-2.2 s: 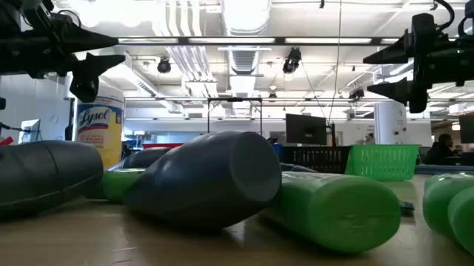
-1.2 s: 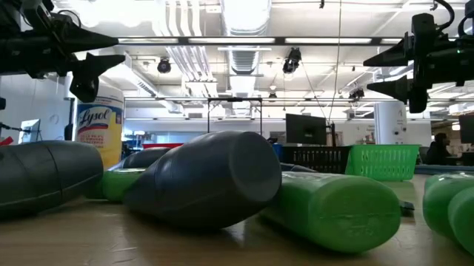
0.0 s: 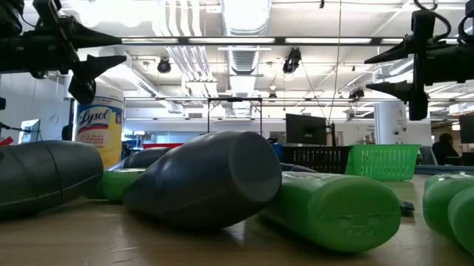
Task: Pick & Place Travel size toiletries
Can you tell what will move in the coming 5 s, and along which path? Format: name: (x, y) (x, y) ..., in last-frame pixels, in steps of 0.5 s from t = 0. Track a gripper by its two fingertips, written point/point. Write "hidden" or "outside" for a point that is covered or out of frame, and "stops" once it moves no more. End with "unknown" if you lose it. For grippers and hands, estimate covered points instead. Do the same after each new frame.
green travel bottle: (465, 211) (465, 211) (465, 211) (465, 211) (465, 211) (465, 211) (465, 211) (464, 209) (460, 205) (443, 138) (406, 62)
robot's left gripper: (125, 62)/(121, 45) (124, 52)/(120, 32) (124, 54)/(120, 34) (124, 53)/(120, 33) (121, 53)/(115, 33) (117, 58)/(112, 37) (119, 60)/(114, 39) (119, 62)/(115, 41) stops
robot's right gripper: (364, 66)/(365, 86) (362, 55)/(361, 82) (359, 24)/(352, 61) (362, 26)/(364, 67) (396, 12)/(392, 64) outside/(450, 124) outside/(423, 154) outside/(403, 174) outside/(399, 223) outside/(426, 135) (362, 90)/(376, 96)

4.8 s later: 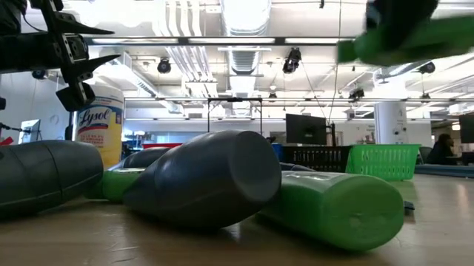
green travel bottle: (421, 41) (384, 94) (375, 115) (337, 132) hidden hidden hidden hidden hidden hidden hidden
green travel bottle: (333, 209) (333, 209) (333, 209) (333, 209) (333, 209) (333, 209) (333, 209) (333, 209) (325, 205) (294, 208) (309, 207)
rounded dark grey bottle: (207, 180) (207, 180) (207, 180) (207, 180) (207, 180) (207, 180) (207, 180) (205, 184) (195, 180) (176, 179) (158, 179)
robot's left gripper: (119, 63)/(115, 41) (121, 65)/(118, 44) (121, 64)/(118, 43) (122, 62)/(119, 41) (122, 62)/(120, 42) (122, 63)/(120, 42) (117, 63)/(114, 41) (105, 73)/(102, 50) stops
robot's right gripper: (380, 58)/(379, 68) (364, 103)/(378, 107) (362, 132)/(375, 135) (308, 122)/(318, 129) (282, 142)/(298, 150) (275, 99)/(303, 113) (272, 105)/(327, 131) (227, 136)/(324, 172) (248, 131)/(327, 157) (274, 158)/(364, 175) (280, 205)/(375, 218)

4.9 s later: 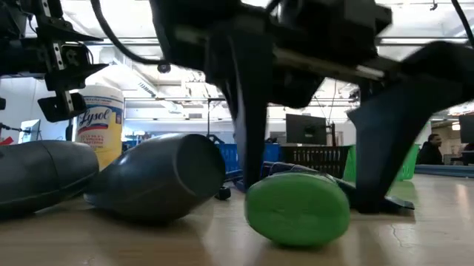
green travel bottle: (298, 208) (355, 202) (336, 174) (317, 145) hidden hidden hidden hidden hidden hidden hidden
robot's left gripper: (105, 75)/(102, 51) (106, 75)/(104, 52) (107, 75)/(104, 52) (115, 80)/(115, 59) (118, 86)/(119, 65) (119, 86)/(120, 66) (109, 82)/(109, 60) (92, 60)/(82, 34) (109, 59)/(96, 34) (129, 82)/(105, 66) (182, 115)/(157, 108)
robot's right gripper: (266, 189)/(366, 206) (327, 219)/(374, 224) (278, 80)/(298, 90) (313, 123)/(323, 123) (306, 151)/(325, 153) (274, 114)/(297, 126) (233, 104)/(242, 124) (190, 108)/(213, 127) (249, 108)/(259, 121) (271, 116)/(277, 123) (313, 98)/(320, 102)

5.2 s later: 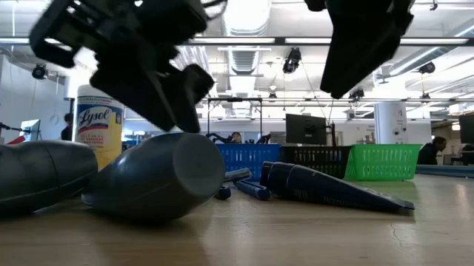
green travel bottle: hidden hidden hidden hidden hidden (189, 84) (221, 15) (228, 21) (231, 24) (233, 27) (292, 80)
robot's left gripper: (202, 133)/(179, 128) (192, 173)/(169, 174) (173, 173)/(130, 182) (144, 191)/(89, 206) (130, 191)/(102, 198) (197, 78)/(191, 79) (222, 29)/(221, 28) (230, 34)/(229, 34) (230, 33)/(229, 33) (230, 34)/(229, 33) (197, 62)/(195, 64)
robot's right gripper: (323, 91)/(333, 97) (329, 93)/(342, 99) (336, 103)/(349, 107) (334, 102)/(347, 107) (327, 94)/(339, 105) (282, 17)/(306, 50) outside/(266, 23) outside/(257, 32) (230, 8)/(247, 35) (237, 20)/(245, 32) (296, 70)/(304, 75)

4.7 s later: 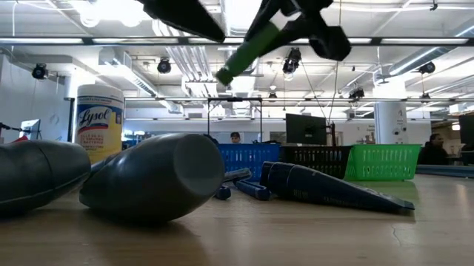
green travel bottle: (248, 52) (321, 98) (317, 137) hidden hidden hidden hidden hidden hidden hidden hidden
flat dark grey labelled bottle: (127, 168) (127, 168) (127, 168) (127, 168) (127, 168) (124, 168) (120, 168) (117, 168) (116, 168) (137, 119) (170, 28)
robot's left gripper: (223, 41)/(223, 38) (180, 75)/(177, 79) (157, 96)/(144, 97) (129, 105)/(102, 101) (130, 141)/(98, 141) (129, 176)/(96, 184) (117, 183)/(84, 190) (103, 193)/(67, 202) (104, 189)/(75, 196) (144, 141)/(122, 143) (191, 34)/(176, 20)
robot's right gripper: (251, 40)/(259, 50) (316, 90)/(324, 92) (307, 133)/(320, 132) (298, 117)/(322, 116) (314, 95)/(346, 104) (316, 94)/(346, 104) (314, 93)/(348, 104) (316, 95)/(346, 104) (314, 95)/(345, 104) (276, 55)/(305, 78) outside

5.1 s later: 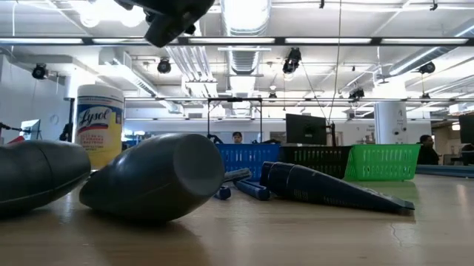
flat dark grey labelled bottle: (176, 9) (175, 3) (197, 2) (206, 1) (207, 3) (212, 2) (219, 2) (238, 9) (295, 28) (346, 82) (356, 129)
robot's left gripper: (195, 28)/(180, 13) (197, 5)/outside (224, 0)/outside outside (238, 1)/outside outside (250, 2)/outside (252, 13)/outside (203, 59)/(189, 37) (168, 58)/(154, 36) (155, 60)/(144, 38)
robot's right gripper: outside outside outside outside outside outside outside outside (294, 26)/(287, 28) (344, 73)/(357, 72) (339, 128)/(357, 128)

